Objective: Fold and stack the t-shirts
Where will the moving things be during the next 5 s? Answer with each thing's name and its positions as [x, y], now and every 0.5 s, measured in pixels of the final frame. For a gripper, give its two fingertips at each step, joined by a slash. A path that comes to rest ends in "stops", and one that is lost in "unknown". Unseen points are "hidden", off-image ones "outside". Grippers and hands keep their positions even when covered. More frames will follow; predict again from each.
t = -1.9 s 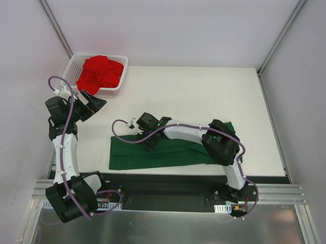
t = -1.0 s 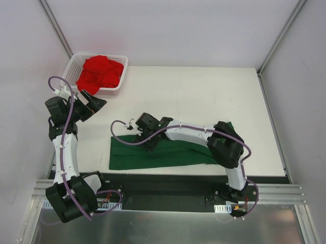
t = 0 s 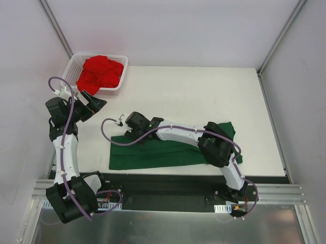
robot's right gripper: [138, 142]/[142, 136] [134, 140]/[134, 139] [133, 143]/[133, 143] [133, 147]/[133, 147] [134, 150]/[134, 150] [136, 153]/[136, 153] [135, 154]/[135, 154] [136, 157]/[136, 157] [142, 164]/[142, 164] [131, 148]/[131, 148] [131, 152]/[131, 152]

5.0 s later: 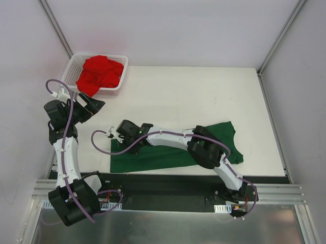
robot's left gripper: [93, 109]/[103, 101] [93, 109]/[103, 101] [93, 109]/[103, 101] [93, 109]/[103, 101] [94, 109]/[104, 101] [94, 109]/[104, 101] [94, 109]/[104, 101] [100, 109]/[109, 102] [133, 122]/[136, 122] [152, 147]/[152, 147] [146, 150]/[146, 150]
robot's right gripper: [131, 152]/[131, 152] [132, 157]/[132, 157] [140, 161]/[140, 161] [156, 144]/[156, 144] [173, 144]/[173, 144] [181, 148]/[181, 148] [185, 150]/[185, 150] [188, 148]/[188, 148] [194, 127]/[194, 127] [198, 124]/[198, 124] [197, 127]/[197, 127]

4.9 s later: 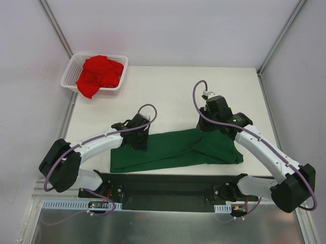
dark green t-shirt: [179, 149] [180, 147] [174, 146] [173, 146] [173, 146] [173, 146] [171, 144] [164, 139] [160, 137] stops
robot's left gripper: [146, 149]/[146, 149] [146, 148]/[147, 148] [138, 145]/[138, 145] [131, 144]/[131, 144] [131, 142]/[131, 142] [134, 138]/[134, 138] stops
robot's right gripper: [197, 127]/[197, 127] [198, 127]/[198, 127] [205, 133]/[205, 133] [208, 136]/[208, 136] [203, 140]/[203, 140] [203, 142]/[203, 142] [200, 139]/[200, 139] [193, 130]/[193, 130] [195, 125]/[195, 125] [204, 131]/[204, 131] [214, 134]/[214, 134]

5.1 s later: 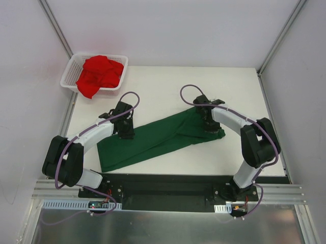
robot's right gripper: [215, 132]/[215, 132] [217, 124]/[217, 124] [216, 133]/[216, 133] [212, 130]/[212, 130] [193, 122]/[193, 122] [182, 122]/[184, 122] [184, 121]/[187, 121] [185, 121]/[187, 121] [185, 122]/[187, 122] [184, 123]/[187, 123] [185, 124]/[185, 124]

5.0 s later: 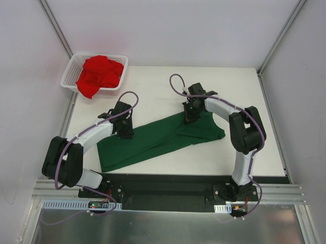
robot's right gripper: [185, 124]/[185, 124] [185, 126]/[185, 126] [189, 138]/[189, 138] [186, 143]/[192, 142] [179, 132]/[186, 130] [181, 125]/[188, 124] [180, 123]/[185, 122] [183, 128]/[187, 127] [186, 128]/[186, 128] [184, 137]/[184, 137] [182, 145]/[182, 145]

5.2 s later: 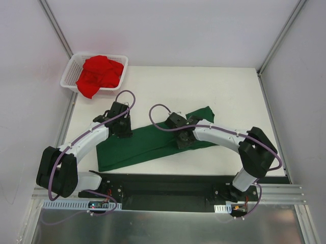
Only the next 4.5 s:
robot's right gripper: [182, 146]/[185, 145] [186, 141]/[193, 139] [190, 132]/[190, 132] [188, 137]/[188, 137] [195, 129]/[195, 129] [202, 140]/[202, 140] [194, 146]/[194, 146] [182, 146]/[182, 146] [178, 149]/[178, 149] [182, 137]/[182, 137]

